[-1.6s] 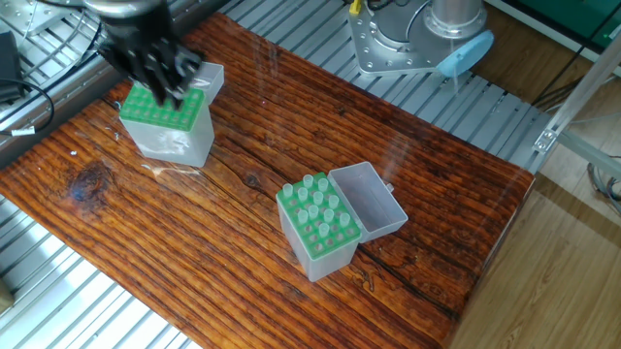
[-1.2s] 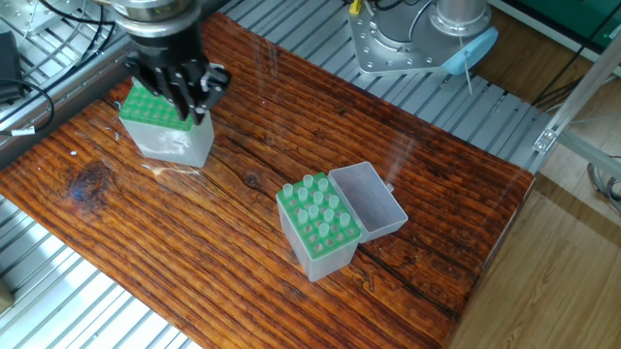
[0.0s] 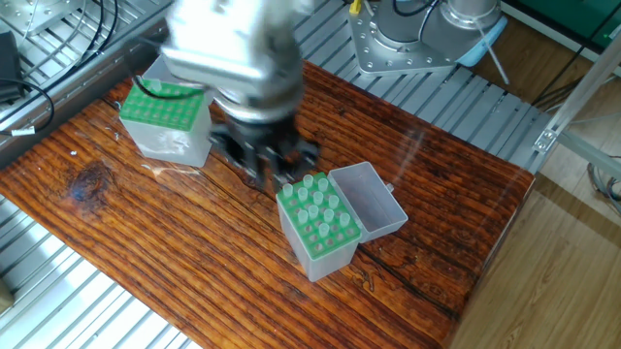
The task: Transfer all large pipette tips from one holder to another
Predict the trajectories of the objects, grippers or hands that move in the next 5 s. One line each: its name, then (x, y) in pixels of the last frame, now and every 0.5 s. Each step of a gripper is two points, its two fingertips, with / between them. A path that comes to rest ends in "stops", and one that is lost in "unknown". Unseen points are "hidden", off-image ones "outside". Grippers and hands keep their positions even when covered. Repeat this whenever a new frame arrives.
gripper: (283, 185)/(264, 181) (304, 201)/(287, 196) (312, 204)/(295, 201) (332, 219)/(315, 215) (343, 223)/(326, 218) (339, 227)/(320, 222) (336, 232)/(317, 227) stops

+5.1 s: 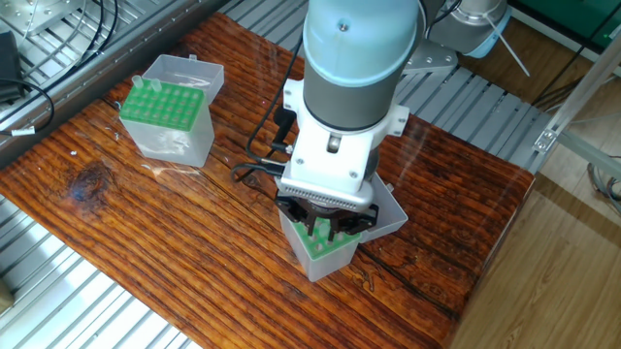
large clear pipette tip: (322, 247) (322, 247) (322, 247) (322, 247) (322, 247) (322, 247) (321, 247) (321, 245) (324, 239) (325, 228) (322, 211)
gripper: (335, 233)/(314, 228) (335, 231)/(314, 226) (336, 231)/(316, 226) (335, 232)/(318, 228) (333, 232)/(321, 230) (330, 232)/(322, 230) (328, 231)/(324, 230) (328, 226)/(324, 225) (334, 220)/(329, 219) (335, 205)/(330, 204) (330, 186)/(325, 185)

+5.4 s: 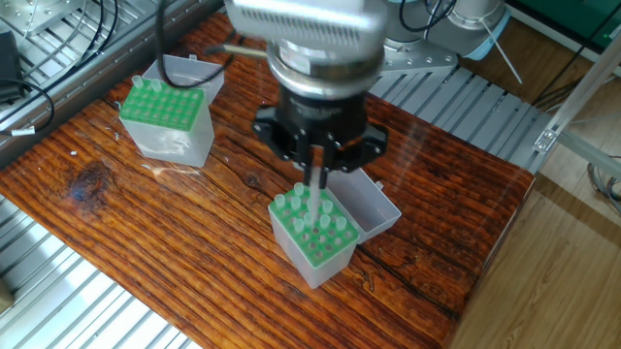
large clear pipette tip: (314, 202) (295, 193) (282, 186) (247, 164) (222, 139) (200, 105) (199, 97) (187, 79) (170, 59) (161, 56) (163, 57)
gripper: (321, 174)/(315, 173) (297, 166)/(291, 165) (297, 168)/(292, 167) (263, 148)/(258, 147) (208, 99)/(203, 98) (200, 76)/(194, 75) (195, 69)/(191, 68) (181, 41)/(175, 40) (166, 28)/(161, 27) (155, 28)/(150, 27) (156, 30)/(151, 29)

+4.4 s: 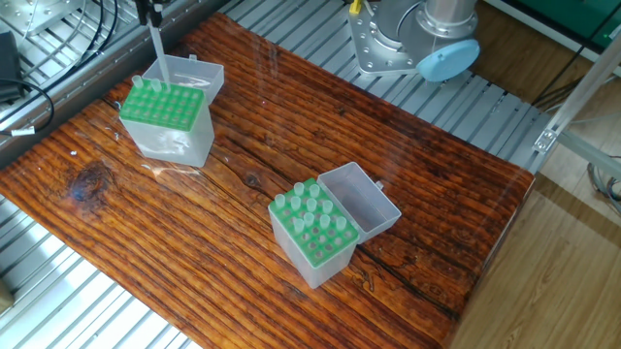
large clear pipette tip: (160, 55) (162, 57) (164, 58) (165, 59) (166, 61) (167, 62) (167, 64) (170, 72) (178, 101) (181, 112) (181, 112)
gripper: (158, 25)/(153, 25) (154, 30)/(149, 29) (160, 30)/(154, 29) (162, 30)/(157, 29) (163, 31)/(157, 30) (164, 35)/(158, 34) (167, 38)/(157, 37) (170, 39)/(154, 38) (172, 39)/(151, 37) (171, 44)/(150, 42) (191, 75)/(171, 73)

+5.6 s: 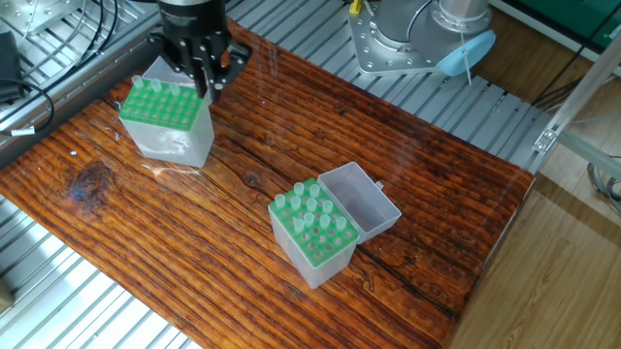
gripper: (222, 97)/(206, 94) (235, 97)/(219, 94) (263, 140)/(247, 135) (274, 153)/(255, 147) (279, 167)/(260, 161) (295, 204)/(273, 196) (308, 231)/(287, 222) (308, 237)/(289, 227) (305, 239)/(286, 229) (305, 239)/(286, 228) (309, 233)/(292, 223)

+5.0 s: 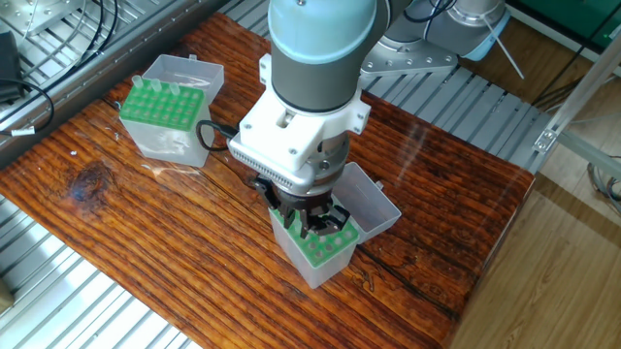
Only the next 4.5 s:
gripper: (309, 233)/(292, 223) (311, 230)/(293, 220) (308, 231)/(292, 222) (306, 231)/(294, 224) (307, 231)/(297, 225) (308, 229)/(297, 223) (304, 225)/(293, 219) (300, 220)/(290, 214) (303, 222)/(292, 216) (297, 226)/(286, 220)

